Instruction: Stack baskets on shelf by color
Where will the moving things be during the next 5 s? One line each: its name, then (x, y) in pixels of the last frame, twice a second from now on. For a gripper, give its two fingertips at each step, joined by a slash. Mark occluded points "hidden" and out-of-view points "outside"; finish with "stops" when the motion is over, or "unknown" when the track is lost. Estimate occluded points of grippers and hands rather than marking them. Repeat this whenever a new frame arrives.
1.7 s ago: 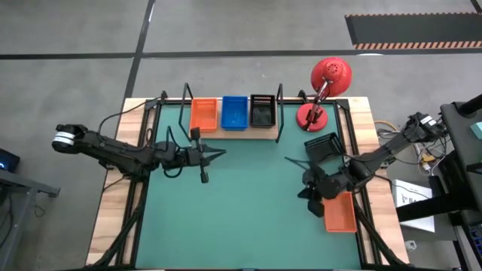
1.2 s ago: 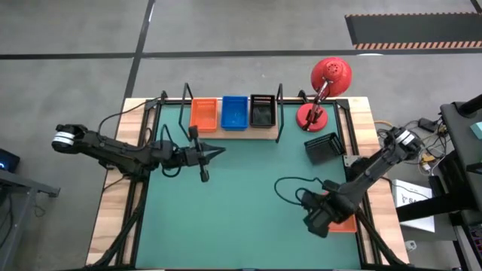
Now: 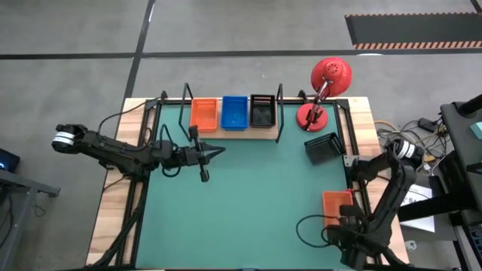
orange plastic basket: (340, 212) (323, 207) (306, 202) (259, 179) (230, 150) (220, 132) (209, 119) (205, 111) stops
robot's left gripper: (226, 148)/(226, 148) (225, 149)/(225, 149) (212, 136)/(212, 136) (198, 137)/(198, 137) (196, 137)/(196, 137) (195, 136)/(195, 136) (195, 135)/(195, 135) (193, 135)/(193, 135) stops
robot's right gripper: (346, 242)/(346, 233) (337, 236)/(337, 236) (303, 226)/(303, 226) (258, 199)/(258, 199) (225, 171)/(225, 171) (213, 150)/(213, 150) (202, 134)/(202, 134) (198, 122)/(198, 122) (202, 120)/(202, 120) (201, 122)/(203, 118) (203, 131)/(203, 129)

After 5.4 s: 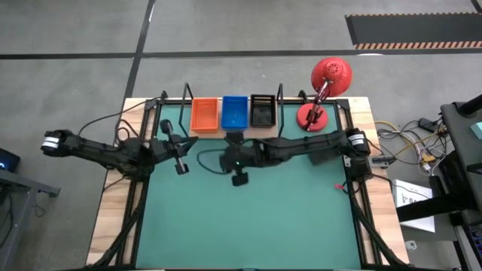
robot's left gripper: (197, 137)/(197, 137) (217, 151)/(217, 151) (246, 179)/(246, 179) (227, 173)/(227, 173) (214, 149)/(214, 149) (207, 131)/(207, 131) (206, 128)/(206, 128) (216, 141)/(216, 141) (233, 172)/(233, 172) (228, 169)/(228, 169) (226, 167)/(226, 167)
robot's right gripper: (222, 154)/(222, 154) (242, 175)/(242, 175) (255, 182)/(255, 182) (267, 179)/(267, 179) (271, 179)/(271, 179) (272, 180)/(272, 180) (272, 180)/(272, 180) (277, 181)/(277, 181) (293, 157)/(293, 157) (301, 158)/(306, 155) (304, 157)/(310, 153)

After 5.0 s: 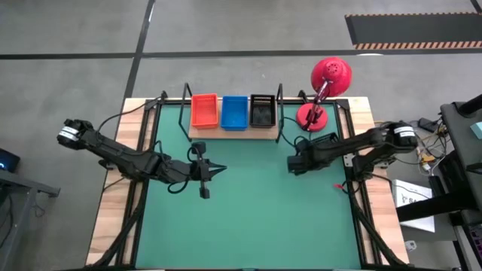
black plastic basket: (325, 148) (308, 165) (292, 173) (277, 143) (261, 114) (261, 105) (262, 110) stops
robot's left gripper: (226, 167)/(226, 167) (227, 166)/(227, 166) (227, 168)/(227, 168) (226, 169)/(226, 169) (225, 168)/(225, 168) (225, 168)/(225, 168) (225, 168)/(225, 168) (225, 168)/(225, 168) (225, 168)/(225, 168) (213, 186)/(213, 186) (195, 164)/(195, 164)
robot's right gripper: (304, 157)/(310, 153) (308, 168)/(308, 168) (287, 195)/(287, 195) (260, 163)/(260, 163) (257, 125)/(257, 125) (260, 121)/(260, 120) (265, 124)/(265, 119) (257, 117)/(257, 116) (269, 122)/(269, 122) (255, 161)/(255, 160) (271, 155)/(271, 155)

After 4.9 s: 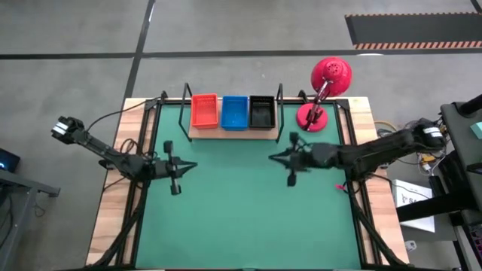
red desk lamp: (325, 93) (327, 91) (330, 90) (334, 91) (333, 94) stops
robot's left gripper: (198, 164)/(198, 164) (193, 160)/(193, 160) (193, 165)/(193, 165) (190, 172)/(190, 172) stops
robot's right gripper: (266, 159)/(266, 159) (284, 145)/(284, 145) (290, 142)/(290, 142) (298, 142)/(298, 142) (301, 150)/(301, 150) (307, 150)/(307, 150) (305, 154)/(305, 154) stops

